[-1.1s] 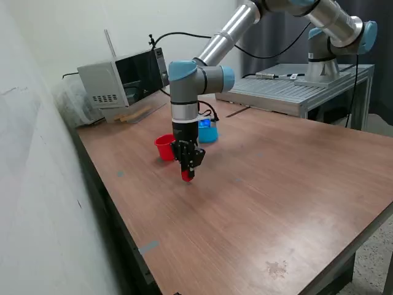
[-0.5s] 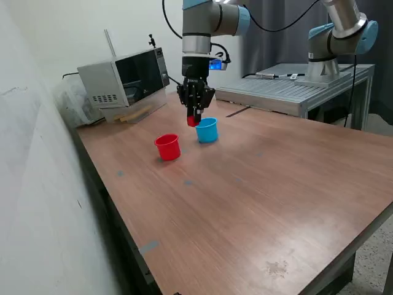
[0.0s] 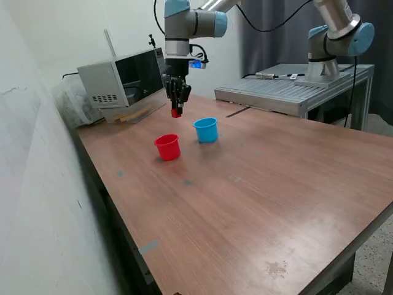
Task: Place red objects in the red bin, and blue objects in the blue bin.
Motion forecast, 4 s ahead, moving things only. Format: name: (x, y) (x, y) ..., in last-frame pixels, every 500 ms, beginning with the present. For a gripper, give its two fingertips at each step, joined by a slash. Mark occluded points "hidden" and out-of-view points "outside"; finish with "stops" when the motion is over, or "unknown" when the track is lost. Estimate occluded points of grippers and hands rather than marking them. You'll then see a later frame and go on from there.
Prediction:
small red block: (176, 113) (170, 130) (166, 132) hidden hidden hidden hidden hidden hidden
gripper: (177, 114)/(177, 114) (170, 130)/(170, 130) (166, 132)/(166, 132) (167, 133)/(167, 133) (171, 111)/(182, 117) (219, 64)/(236, 66) (262, 19)/(283, 18) (280, 14)/(302, 12) (296, 14)/(319, 13)

